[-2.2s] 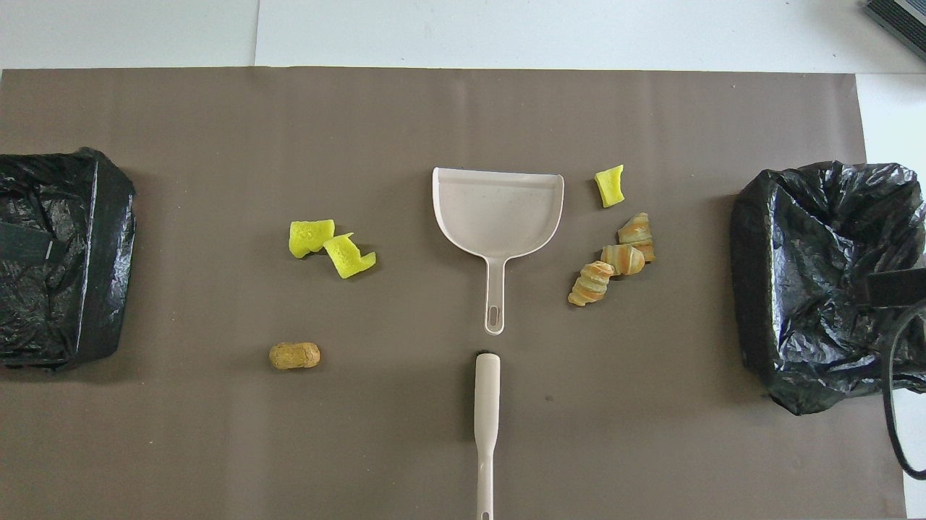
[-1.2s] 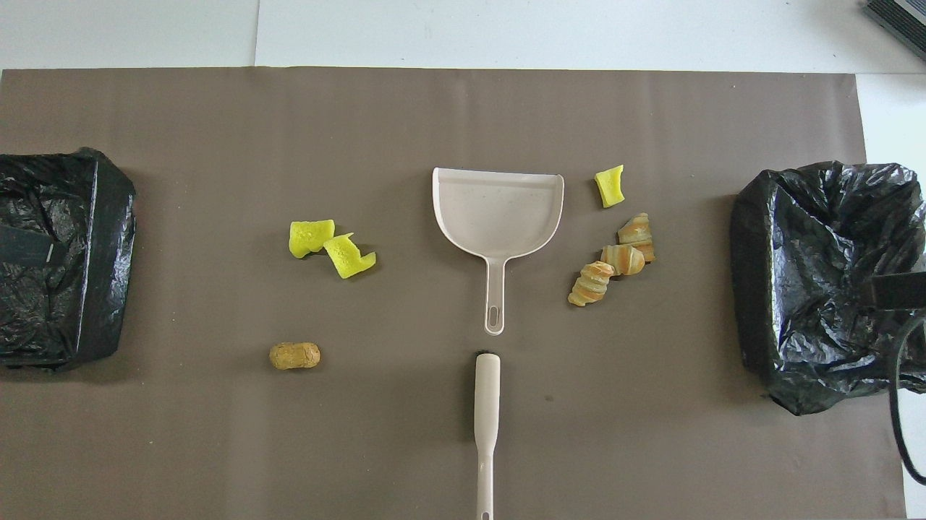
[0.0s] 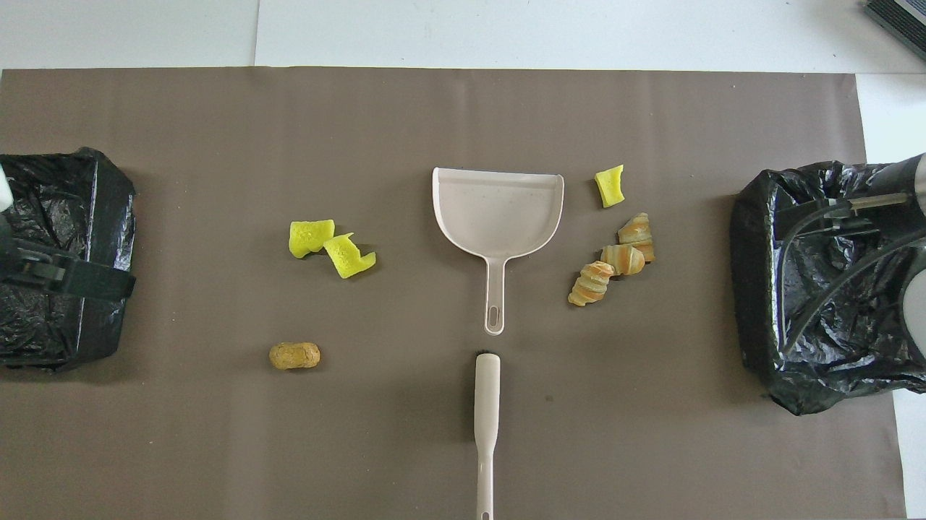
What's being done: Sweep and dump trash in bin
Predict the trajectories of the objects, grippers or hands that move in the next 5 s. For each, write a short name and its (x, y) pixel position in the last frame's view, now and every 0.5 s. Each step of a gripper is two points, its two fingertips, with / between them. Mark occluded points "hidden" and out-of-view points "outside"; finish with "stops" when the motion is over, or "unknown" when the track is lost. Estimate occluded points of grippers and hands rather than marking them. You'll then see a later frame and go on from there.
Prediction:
beige hand brush: (486, 430) (486, 430) (486, 430) (486, 430) (486, 430) (486, 430) (486, 430) (481, 430) (440, 423) (340, 404) (286, 404)
robot's left gripper: (127, 286)/(40, 267) (275, 366)/(197, 345) (406, 424)/(336, 409) (475, 477)/(411, 463) (512, 483)/(455, 469) (510, 486)/(454, 473) (509, 487)/(454, 475) (492, 483)/(472, 480) (447, 476)/(431, 474) (347, 460)/(329, 463) (317, 448)/(301, 458)
robot's right gripper: (857, 223)/(779, 229) (815, 212)/(743, 218) (786, 220)/(716, 229) (757, 228)/(689, 238) (669, 253)/(602, 266) (614, 268)/(553, 271) (539, 268)/(484, 262) (522, 289)/(469, 281) (525, 302)/(476, 295) (509, 295)/(490, 293) (536, 299)/(516, 306)

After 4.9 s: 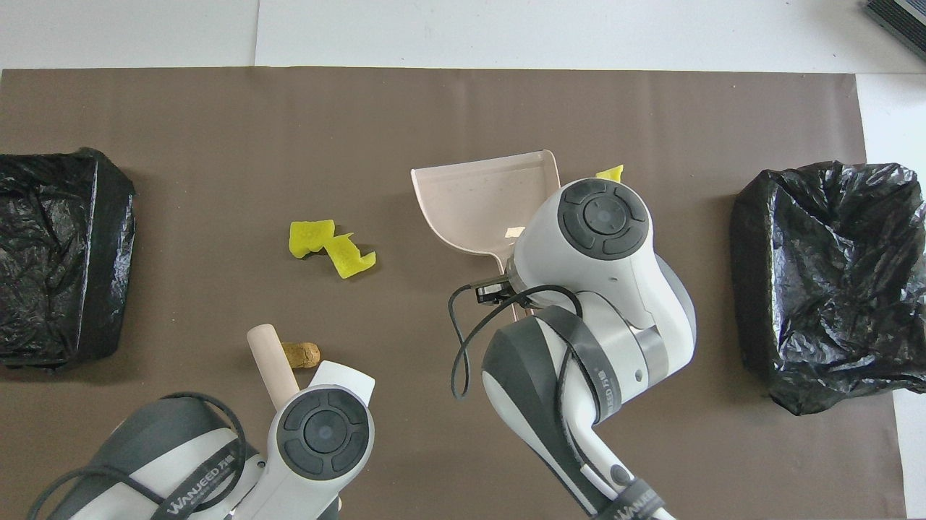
beige dustpan: (493, 215) (471, 264) (459, 287) (450, 290) (450, 287) (452, 287) (447, 292) (441, 300) stops
beige hand brush: (288, 403) (280, 406) (285, 385) (295, 347) (327, 335) (380, 333) (406, 311) (324, 259) (250, 239) (289, 251) (341, 274)
yellow sponge piece: (311, 237) (311, 237) (311, 237) (311, 237) (311, 237) (311, 237) (311, 237) (311, 237) (311, 237) (335, 245) (387, 269)
yellow sponge piece: (349, 256) (349, 256) (349, 256) (349, 256) (363, 252) (398, 243) (408, 229) (409, 236) (409, 238) (412, 235) (422, 239)
brown bread nugget: (294, 355) (294, 355) hidden (314, 331) (352, 319) (408, 316) (441, 308) (441, 317) stops
robot's left gripper: (319, 451)/(302, 459) (314, 439)/(300, 450) (317, 413)/(304, 424) (326, 372)/(312, 382) (344, 368)/(329, 373) (393, 372)/(378, 372) (425, 356)/(409, 355) (321, 302)/(305, 301) (243, 279)/(228, 278) (282, 290)/(268, 287) (349, 326)/(335, 320)
robot's right gripper: (526, 293)/(505, 297) (556, 301)/(545, 318) (539, 308)/(532, 326) (531, 304)/(525, 323) (530, 303)/(523, 320) (533, 312)/(525, 329) (530, 317)/(522, 335) (525, 334)/(517, 351) (525, 334)/(516, 351) (524, 336)/(515, 352) (517, 342)/(506, 358)

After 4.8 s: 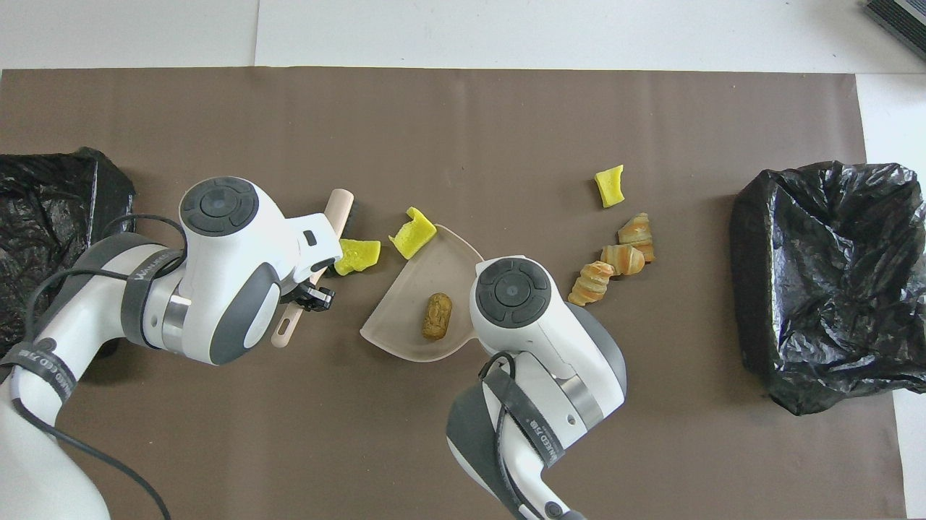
beige dustpan: (435, 299) (435, 299) (435, 299) (459, 282) (496, 257) (598, 220) (809, 248) (906, 289) (917, 301) (920, 308) (901, 297)
beige hand brush: (315, 261) (384, 296) (378, 300) (349, 286) (337, 285) (383, 340) (449, 428) (453, 442) (447, 437) stops
yellow sponge piece: (356, 256) (441, 291) (443, 295) (464, 275) (499, 248) (598, 212) (804, 240) (889, 273) (860, 297) (844, 306) (838, 311)
yellow sponge piece: (412, 233) (438, 250) (441, 253) (464, 231) (500, 201) (598, 161) (780, 191) (851, 233) (822, 260) (811, 270) (809, 274)
brown bread nugget: (437, 315) (437, 329) (437, 331) (457, 313) (489, 287) (589, 253) (808, 282) (900, 314) (836, 348) (811, 352) (803, 350)
robot's left gripper: (323, 312)/(310, 307) (375, 343)/(362, 336) (340, 329)/(326, 323) (327, 319)/(311, 317) (369, 350)/(353, 351) (434, 431)/(419, 433) (471, 488)/(455, 489) (465, 493)/(449, 494) (461, 481)/(441, 483) (456, 416)/(397, 415) (393, 318)/(326, 308)
robot's right gripper: (517, 342)/(506, 358) (517, 342)/(506, 358) (517, 342)/(506, 358) (536, 328)/(524, 344) (622, 283)/(608, 299) (778, 255)/(765, 273) outside outside outside outside outside

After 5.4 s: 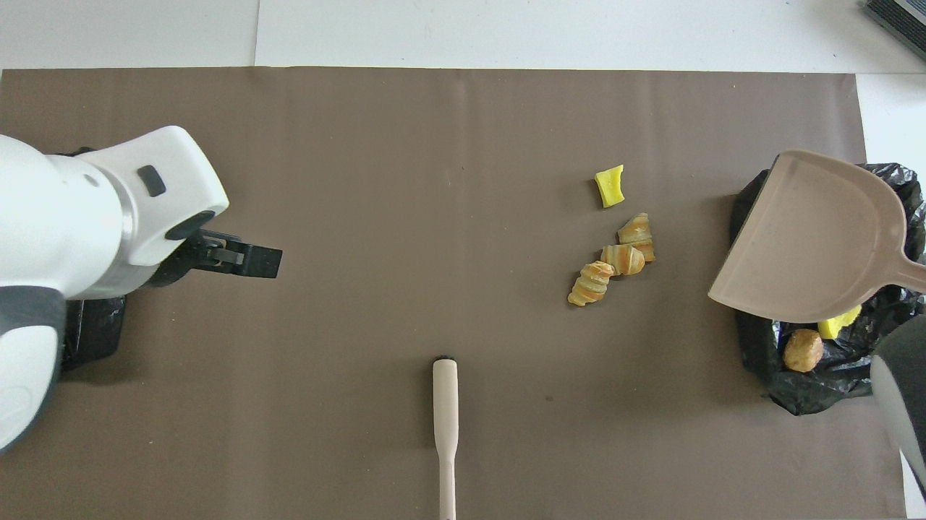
beige dustpan: (823, 244) (784, 227) (610, 209) (488, 199) (461, 206) (443, 211) stops
robot's left gripper: (260, 258)/(180, 241) (113, 259)/(17, 237) (57, 245)/outside (22, 258)/outside (23, 259)/outside (23, 259)/outside (23, 259)/outside (32, 271)/outside (31, 305)/outside (164, 253)/(76, 226) (347, 236)/(279, 219)
robot's right gripper: outside (746, 281)/(724, 293) (568, 272)/(546, 275) (447, 283)/(428, 281) (456, 278)/(421, 274) (476, 289)/(418, 283) (472, 423)/(408, 423) (483, 506)/(423, 507) (482, 504)/(425, 504) (473, 511)/(419, 513) (460, 516)/(440, 517)

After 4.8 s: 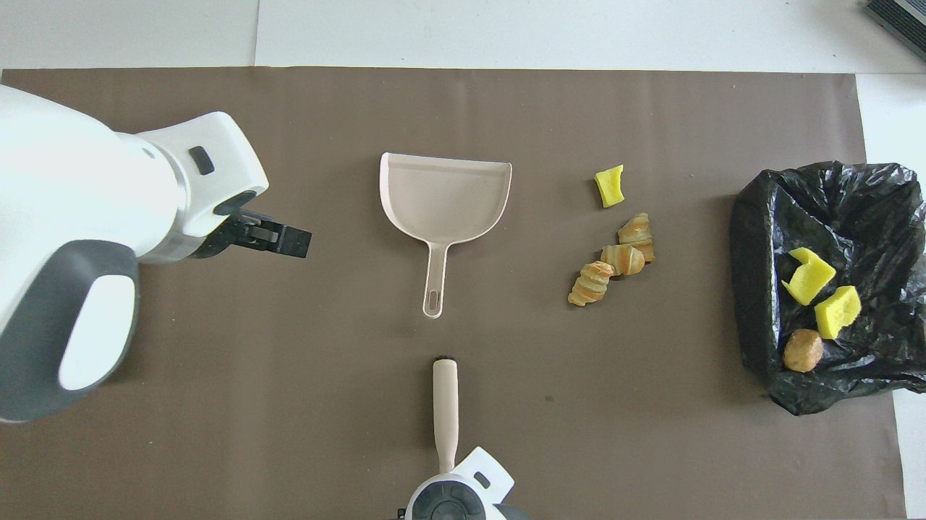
beige dustpan: (443, 211) (443, 211) (443, 211) (443, 211) (443, 211) (443, 211) (443, 211) (425, 223) (418, 236) (442, 270) (447, 276)
beige hand brush: (446, 435) (451, 436) (545, 400) (650, 347) (691, 300) (675, 296) (676, 293) (677, 314) (660, 323) (589, 341) (567, 330)
striped mini croissant: (590, 283) (590, 283) (590, 283) (590, 283) (590, 283) (590, 283) (590, 283) (590, 283) (585, 284) (539, 289) (518, 287)
striped mini croissant: (622, 259) (622, 259) (622, 259) (622, 259) (622, 259) (622, 259) (622, 259) (622, 259) (614, 257) (578, 249) (570, 247)
striped mini croissant: (637, 235) (637, 235) (637, 235) (637, 235) (637, 235) (637, 235) (637, 235) (637, 235) (634, 237) (608, 252) (602, 256)
robot's left gripper: (298, 239)/(226, 220) (409, 240)/(346, 229) (462, 254)/(406, 248) (458, 264)/(404, 258) (455, 272)/(404, 267) (442, 275)/(418, 273) (420, 262)/(402, 258) (378, 278)/(365, 265) (346, 280)/(339, 264) (377, 305)/(372, 287) (375, 302)/(371, 285)
robot's right gripper: (467, 515)/(431, 517) (477, 513)/(460, 514) (558, 491)/(540, 493) (680, 426)/(662, 428) (710, 365)/(693, 367) (696, 366)/(680, 368) (718, 355)/(701, 356) (702, 383)/(685, 384) (656, 406)/(640, 407) (590, 422)/(575, 423) (577, 416)/(562, 419)

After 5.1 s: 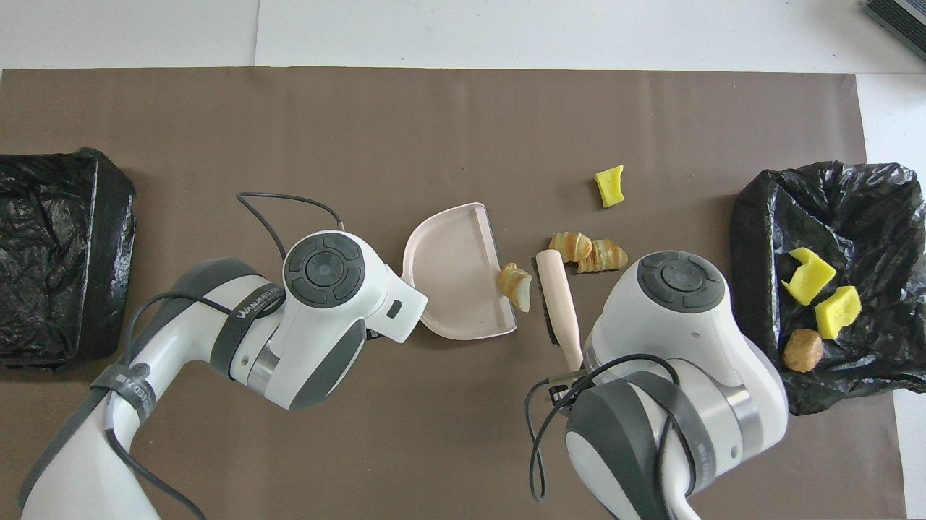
beige hand brush: (566, 326) (580, 318) (638, 289) (563, 312) (528, 314) (596, 244) (639, 203) (591, 236) (547, 262) (580, 250) (627, 234)
small yellow sponge piece: (611, 185) (611, 185) (611, 185) (611, 185) (611, 185) (611, 185) (607, 190) (564, 217) (528, 235) (570, 211) (570, 211)
striped mini croissant: (515, 286) (524, 290) (525, 292) (483, 308) (452, 311) (448, 310) stops
striped mini croissant: (570, 247) (570, 247) (570, 247) (513, 275) (474, 280) (469, 279) stops
striped mini croissant: (602, 256) (602, 256) (601, 256) (520, 244) (498, 239) (496, 238) (496, 238) (490, 240) (473, 243) (460, 244) (460, 244)
robot's right gripper: (596, 407)/(579, 411) (691, 319)/(675, 324) (690, 342)/(674, 347) (589, 379)/(575, 382) (543, 392)/(528, 396) (640, 307)/(625, 310) (680, 258)/(666, 264) (604, 311)/(591, 316) (566, 347)/(551, 352) (606, 330)/(591, 334) (690, 284)/(675, 289)

